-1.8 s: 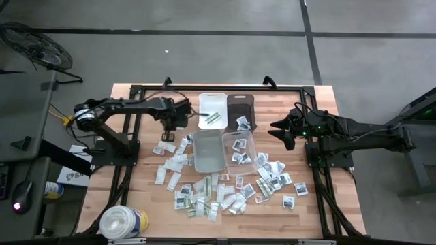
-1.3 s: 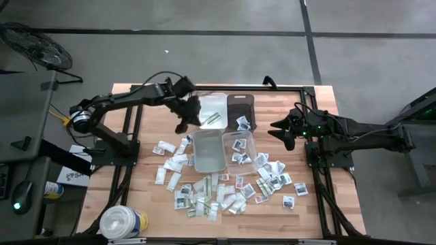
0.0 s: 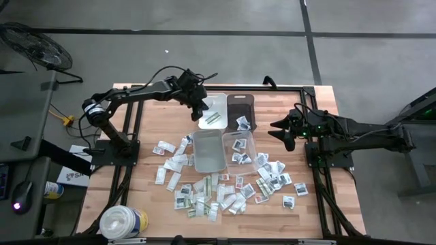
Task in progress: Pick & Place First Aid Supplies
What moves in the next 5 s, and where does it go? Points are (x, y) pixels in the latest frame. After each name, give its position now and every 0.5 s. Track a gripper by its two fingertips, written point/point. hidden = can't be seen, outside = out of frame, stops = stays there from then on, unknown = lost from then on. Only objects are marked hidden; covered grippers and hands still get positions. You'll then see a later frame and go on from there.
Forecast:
robot's left gripper: (208, 107)/(208, 108) (202, 110)/(203, 114) (179, 129)/(179, 133) (170, 143)/(169, 147) (171, 144)/(169, 148) (173, 147)/(171, 151) (173, 144)/(168, 152) (172, 145)/(168, 152) (168, 149)/(168, 149) (182, 143)/(182, 143) (206, 118)/(206, 118)

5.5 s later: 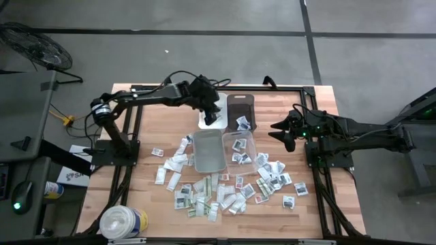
robot's left gripper: (220, 109)/(220, 109) (214, 105)/(216, 110) (188, 116)/(189, 120) (174, 136)/(175, 140) (164, 149)/(165, 153) (160, 151)/(163, 155) (165, 153)/(168, 157) (161, 153)/(164, 157) (161, 155)/(161, 156) (165, 154)/(165, 154) (173, 149)/(173, 149)

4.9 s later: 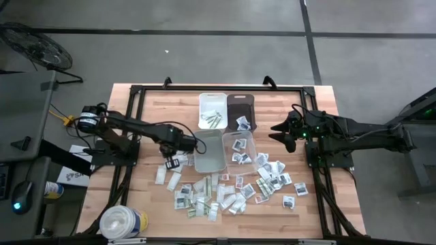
robot's left gripper: (169, 151)/(169, 151) (192, 138)/(192, 138) (202, 143)/(202, 143) (204, 142)/(201, 145) (195, 132)/(194, 137) (186, 132)/(185, 136) (185, 130)/(186, 133) (185, 128)/(187, 131) (184, 133)/(187, 136) (187, 136)/(189, 139) (187, 138)/(188, 139)

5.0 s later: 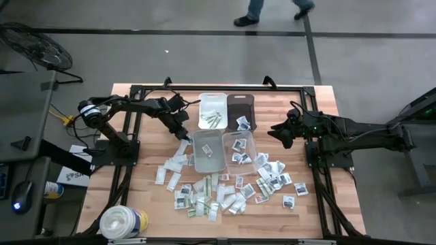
blue-and-white square packet: (186, 141) (186, 140) (185, 137) (185, 132) (188, 126) (197, 120) (212, 113) (226, 106) (233, 108) (237, 112) (236, 116)
robot's left gripper: (187, 138)/(188, 139) (187, 138)/(187, 138) (186, 133)/(186, 133) (181, 127)/(181, 127) (182, 123)/(182, 123) (190, 113)/(190, 113) (201, 102)/(201, 102) (220, 104)/(220, 104) (232, 108)/(232, 108) (233, 112)/(233, 112) (231, 111)/(234, 113)
robot's right gripper: (268, 133)/(271, 128) (268, 134)/(271, 129) (268, 134)/(271, 129) (268, 134)/(271, 129) (268, 134)/(271, 129) (268, 134)/(271, 129) (268, 134)/(271, 129) (268, 132)/(272, 125) (271, 121)/(276, 116) stops

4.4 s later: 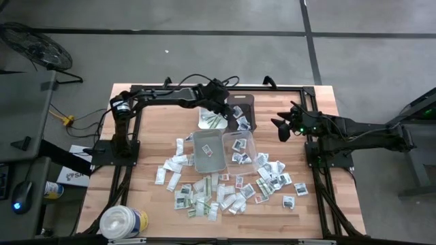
blue-and-white square packet: (237, 112) (236, 115) (236, 119) stops
blue-and-white square packet: (190, 137) (190, 137) (190, 137) (190, 137) (190, 137) (190, 137) (190, 137) (190, 137) (191, 134) (197, 126) (203, 117)
robot's left gripper: (232, 110)/(232, 110) (232, 112)/(234, 114) (212, 107)/(214, 111) (185, 118)/(187, 123) (185, 133)/(187, 137) (186, 133)/(188, 137) (187, 135)/(188, 138) (185, 135)/(185, 135) (185, 137)/(185, 137) (186, 128)/(186, 128) (196, 120)/(196, 120)

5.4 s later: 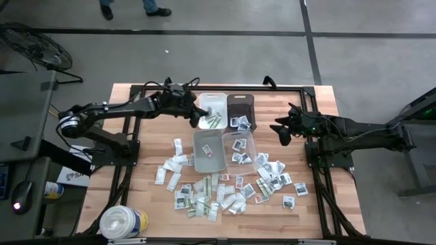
blue-and-white square packet: (209, 111) (224, 110) (236, 108) (239, 116) (242, 123) stops
robot's left gripper: (208, 112)/(208, 112) (222, 111)/(222, 111) (235, 108)/(235, 108) (239, 115)/(239, 115) (237, 115)/(238, 116) (236, 113)/(239, 117) (211, 113)/(213, 119) (183, 124)/(184, 130) (177, 141)/(177, 146) (177, 137)/(177, 143) (177, 138)/(178, 143)
robot's right gripper: (270, 126)/(275, 120) (271, 124)/(275, 119) (271, 125)/(275, 119) (271, 125)/(275, 119) (271, 128)/(275, 121) (271, 139)/(274, 132) (273, 143)/(276, 136) (273, 139)/(276, 133) stops

